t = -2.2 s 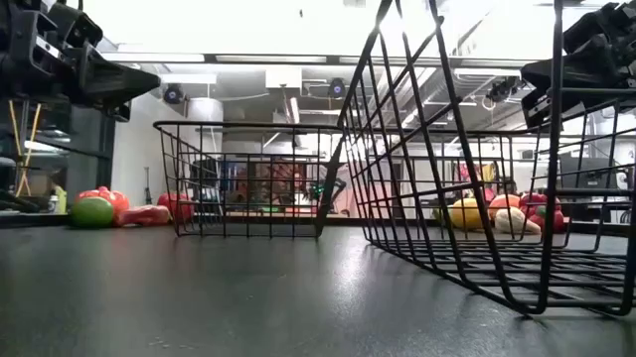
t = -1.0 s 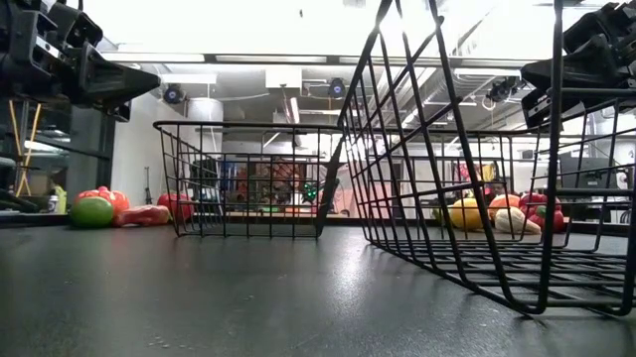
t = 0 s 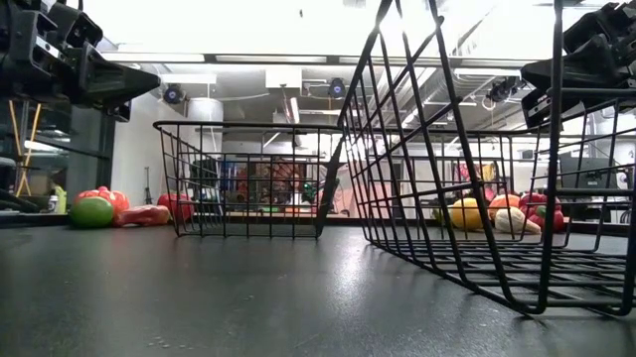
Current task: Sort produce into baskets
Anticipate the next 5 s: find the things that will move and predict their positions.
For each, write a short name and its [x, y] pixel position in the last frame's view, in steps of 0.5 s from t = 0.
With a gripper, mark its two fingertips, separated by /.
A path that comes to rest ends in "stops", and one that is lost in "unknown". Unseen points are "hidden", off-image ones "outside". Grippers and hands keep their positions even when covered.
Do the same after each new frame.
right gripper: [521, 69]/[522, 74] [521, 69]/[522, 74] [521, 69]/[522, 74] [521, 69]/[522, 74] [521, 69]/[522, 74] [521, 69]/[522, 74] [521, 69]/[522, 74] [514, 49]/[515, 53] [506, 24]/[507, 27] [496, 96]/[508, 98] [489, 190]/[515, 192]

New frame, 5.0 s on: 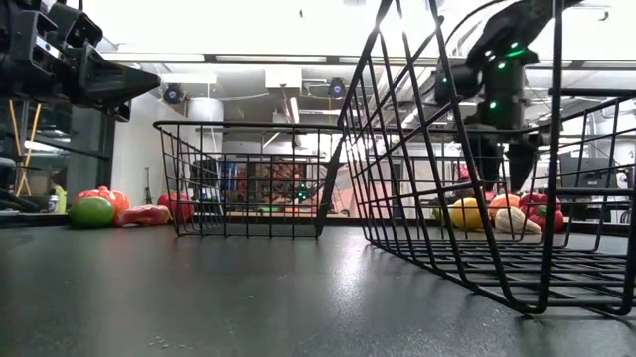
white garlic bulb: [516, 221] [516, 221] [517, 221] hidden hidden [304, 127] [282, 215] [272, 215] stops
black wire basket: [505, 178] [505, 178] [505, 178] [505, 178] [505, 178] [505, 178] [505, 178] [505, 178] [505, 178] [505, 178] [510, 166]
right gripper: [489, 190]/[515, 192] [510, 222]/[523, 210] [506, 233]/[515, 218] [457, 157]/[468, 151] [379, 97]/[395, 104] [306, 64]/[324, 89] [386, 45]/[397, 69] [582, 47]/[588, 42] outside outside outside

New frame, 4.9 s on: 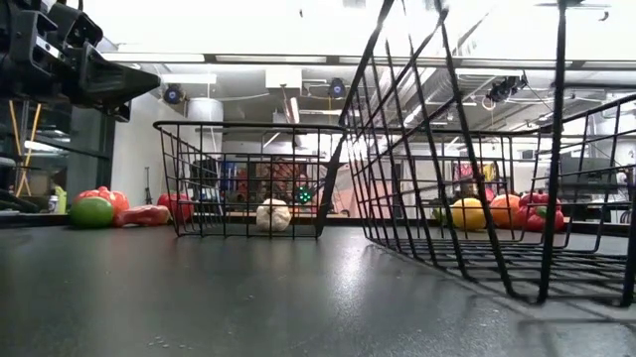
black wire basket: [506, 174] [527, 135] [517, 171] [516, 171] [515, 171] [515, 171] [515, 171] [515, 171] [514, 170] [508, 169] [505, 169]

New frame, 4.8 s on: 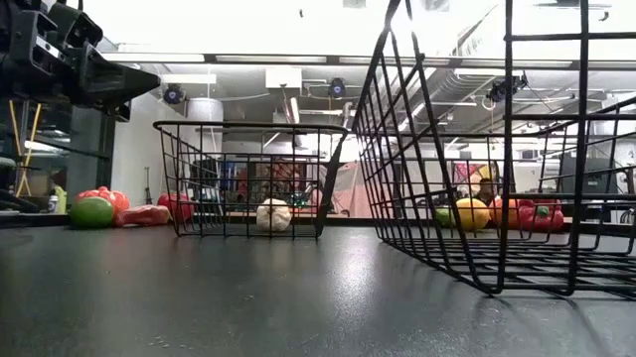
red tomato with green stem: hidden hidden hidden hidden hidden [459, 205] [465, 205] [476, 205] [473, 206] [469, 206] [467, 206]
yellow lemon: [468, 213] [468, 213] [468, 213] [468, 213] hidden hidden hidden hidden hidden hidden [440, 69]
right gripper: outside outside outside outside outside [404, 27]/[443, 54] [415, 83]/[456, 100] [434, 176]/[477, 179] [449, 213]/[487, 213] [456, 220]/[486, 220] [429, 115]/[456, 134]

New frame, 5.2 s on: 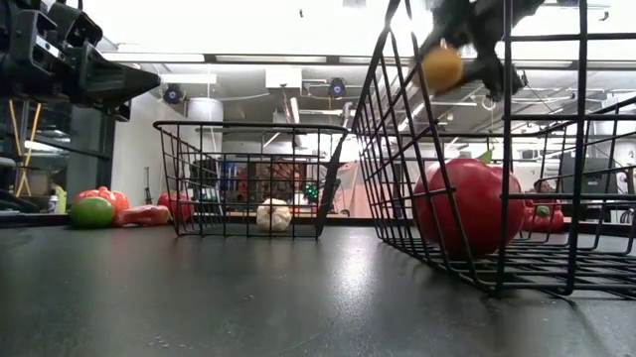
red tomato with green stem: [467, 206] [486, 203] [512, 201] [533, 202] [533, 202] [529, 203] [514, 204] stops
yellow lemon: [440, 69] [561, 141] [611, 196] [586, 214] [598, 216] [594, 216] [588, 216] stops
right gripper: [414, 62]/[442, 91] [442, 40]/[471, 83] [447, 56]/[476, 92] [436, 137]/[468, 144] [446, 196]/[482, 196] [448, 207]/[483, 207] [449, 215]/[485, 215] [451, 219]/[483, 219] [454, 222]/[481, 222] [456, 224]/[477, 224] [444, 203]/[462, 206]

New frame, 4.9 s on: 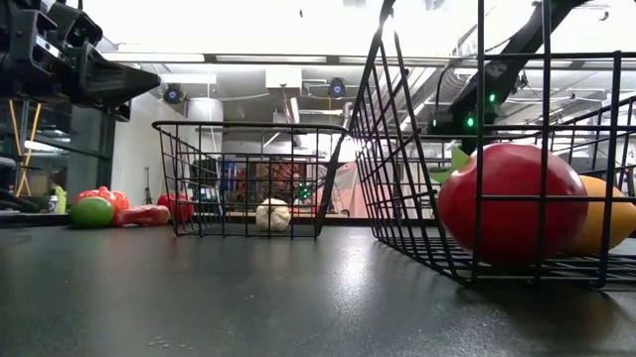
bumpy green gourd: hidden [402, 132] [325, 114] [276, 171] [264, 214] stops
left gripper: [160, 79]/[159, 83] [160, 79]/[159, 83] [160, 79]/[159, 83] [160, 79]/[159, 83] [159, 51]/[158, 55] [171, 24]/[169, 33] [187, 94]/[175, 102] [181, 155]/[162, 155] [189, 184]/[158, 184] [181, 199]/[147, 199] [174, 211]/[138, 211]
right gripper: [457, 222]/[475, 222] [392, 129]/[409, 141] [316, 77]/[333, 114] [294, 24]/[321, 41] outside outside [333, 1]/[341, 9] [333, 8]/[350, 41] [337, 17]/[354, 49] stops

